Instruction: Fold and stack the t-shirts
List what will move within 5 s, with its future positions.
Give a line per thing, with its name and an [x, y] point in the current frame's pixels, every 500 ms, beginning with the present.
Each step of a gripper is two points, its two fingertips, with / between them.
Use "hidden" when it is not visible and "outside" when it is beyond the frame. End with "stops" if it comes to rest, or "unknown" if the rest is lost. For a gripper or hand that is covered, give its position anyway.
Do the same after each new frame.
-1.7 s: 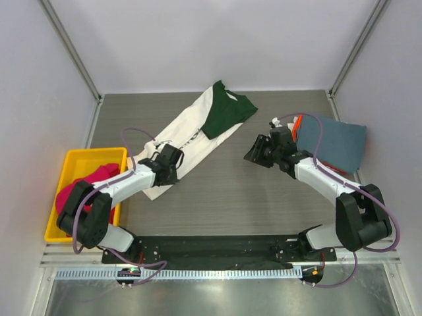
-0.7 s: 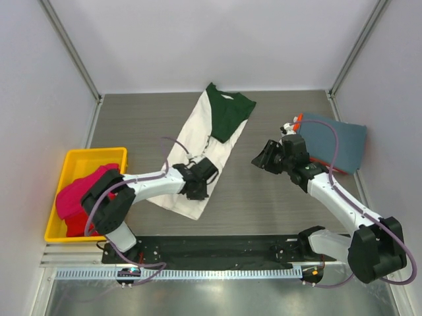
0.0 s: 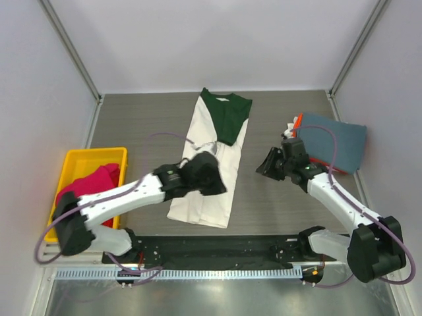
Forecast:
white and green t-shirt: [214, 161] [216, 162] [218, 163] [223, 168] stops
robot's left gripper: [226, 190]/[226, 190] [169, 186]/[170, 185] [170, 196]/[176, 193] [187, 212]/[197, 208] [191, 213]/[200, 209] [200, 207]/[200, 207] [190, 210]/[197, 207] [191, 219]/[199, 216] [191, 233]/[199, 230] [196, 236]/[199, 235] [197, 235]/[197, 235]
robot's right gripper: [257, 171]/[261, 173] [222, 193]/[222, 193] [229, 203]/[229, 203] [248, 211]/[249, 211] [226, 208]/[226, 208] [225, 218]/[225, 218] [223, 220]/[224, 221] [218, 228]/[220, 228] [223, 232]/[227, 232] [249, 230]/[257, 231] [257, 231]/[265, 232]

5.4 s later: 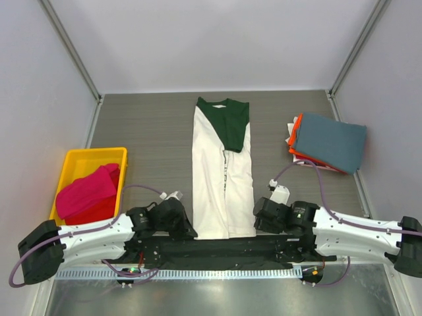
white and green t-shirt: [223, 170] [223, 170] [223, 169] [223, 151] [223, 146] [224, 143] stops
robot's left gripper: [196, 235]/[196, 235] [197, 234]/[197, 234] [198, 231]/[198, 231] [196, 188]/[196, 188] [196, 160]/[196, 160] [199, 146]/[199, 146] [198, 143]/[198, 143] [198, 140]/[199, 139] [188, 148]/[198, 137] [191, 178]/[201, 171] [195, 184]/[201, 179]
robot's right gripper: [255, 225]/[263, 227] [250, 229]/[255, 230] [252, 226]/[252, 226] [254, 191]/[254, 191] [252, 157]/[252, 157] [251, 145]/[251, 145] [250, 144]/[250, 144] [247, 138]/[251, 140] [249, 148]/[261, 152] [253, 170]/[259, 173] [252, 177]/[255, 178]

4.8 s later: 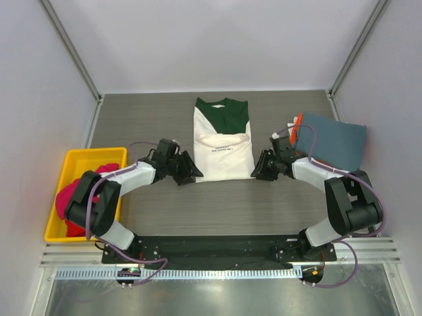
white and green t-shirt: [224, 141] [224, 141] [224, 141] [223, 140] [223, 160] [224, 164] [224, 161] [224, 159] [225, 155] [225, 148] [223, 143]
robot's left gripper: [195, 180]/[202, 175] [194, 186]/[200, 181] [200, 180]/[201, 179] [197, 175]/[197, 175] [194, 188]/[194, 188] [194, 205]/[194, 205] [197, 180]/[197, 180] [195, 161]/[195, 161] [197, 144]/[197, 144] [199, 130]/[199, 130] [196, 118]/[198, 114]
robot's right gripper: [252, 175]/[257, 177] [252, 178]/[253, 178] [252, 178]/[253, 178] [254, 172]/[255, 173] [261, 185]/[261, 185] [263, 197]/[264, 197] [265, 171]/[265, 171] [260, 151]/[260, 151] [259, 135]/[259, 135] [256, 124]/[257, 125] [247, 112]/[257, 118]

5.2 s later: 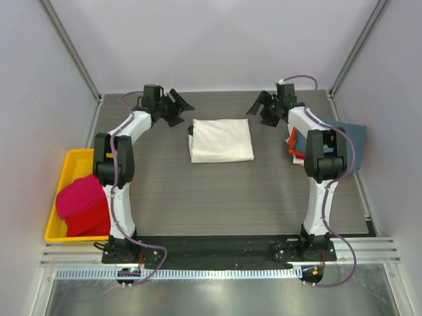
white and green t-shirt: [221, 141] [221, 141] [221, 145] [223, 155] [224, 160] [224, 159] [224, 158] [223, 156] stops
robot's left gripper: [186, 120]/[195, 109] [191, 129]/[199, 123] [194, 137]/[194, 137] [193, 158]/[197, 155] [190, 140]/[197, 136] [193, 144]/[197, 141] [201, 134]/[201, 134] [197, 126]/[197, 126] [188, 132]/[188, 132] [182, 138]/[189, 133] [190, 131]/[190, 131]
robot's right gripper: [247, 114]/[260, 122] [246, 137]/[253, 142] [246, 147]/[248, 148] [249, 151]/[257, 156] [251, 141]/[259, 145] [246, 139]/[253, 143] [247, 135]/[248, 136] [248, 132]/[248, 132] [244, 128]/[244, 128] [238, 126]/[247, 131] [239, 137]/[239, 137]

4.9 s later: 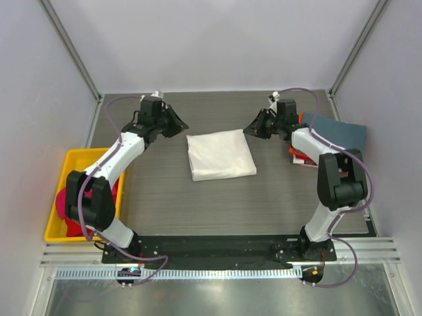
white and green t-shirt: [221, 156] [221, 156] [221, 157] [221, 157] [220, 157] [220, 157] [220, 157] [220, 157] [220, 157] [221, 154] [227, 143]
robot's left gripper: [185, 129]/[188, 127] [194, 146]/[194, 146] [195, 144]/[195, 144] [193, 137]/[193, 137] [204, 172]/[204, 172] [188, 177]/[188, 177] [179, 168]/[188, 161] [181, 161]/[194, 152] [188, 154]/[195, 149] [194, 146]/[195, 146] [199, 138]/[199, 137]
robot's right gripper: [243, 132]/[245, 133] [203, 160]/[203, 160] [199, 173]/[199, 173] [203, 164]/[203, 164] [234, 169]/[234, 169] [242, 170]/[242, 170] [246, 149]/[259, 155] [239, 140]/[251, 146] [236, 140]/[245, 145] [236, 140]/[239, 141] [244, 133]/[244, 134]

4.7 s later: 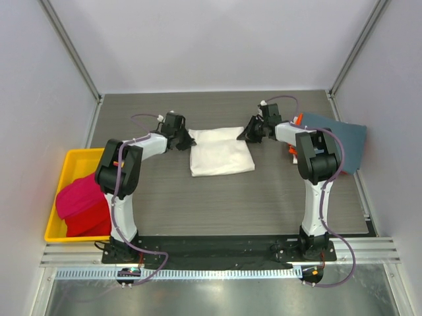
white and green t-shirt: [221, 152] [231, 138] [264, 127] [296, 128] [328, 129] [332, 132] [335, 135] stops
robot's left gripper: [195, 144]/[195, 144] [205, 131]/[206, 130] [250, 103]/[251, 103] [300, 108]/[301, 108] [311, 107]/[312, 107] [315, 111]/[315, 111] [317, 117]/[317, 117] [315, 113]/[315, 113] [284, 110]/[296, 103] [255, 88]/[269, 81] [213, 105]/[229, 100]
robot's right gripper: [239, 140]/[239, 140] [250, 124]/[251, 124] [311, 113]/[311, 113] [360, 127]/[360, 127] [367, 130]/[367, 131] [371, 132]/[371, 133] [376, 134]/[376, 134] [372, 133]/[373, 133] [365, 120]/[376, 139] [355, 115]/[360, 124] [302, 130]/[302, 130]

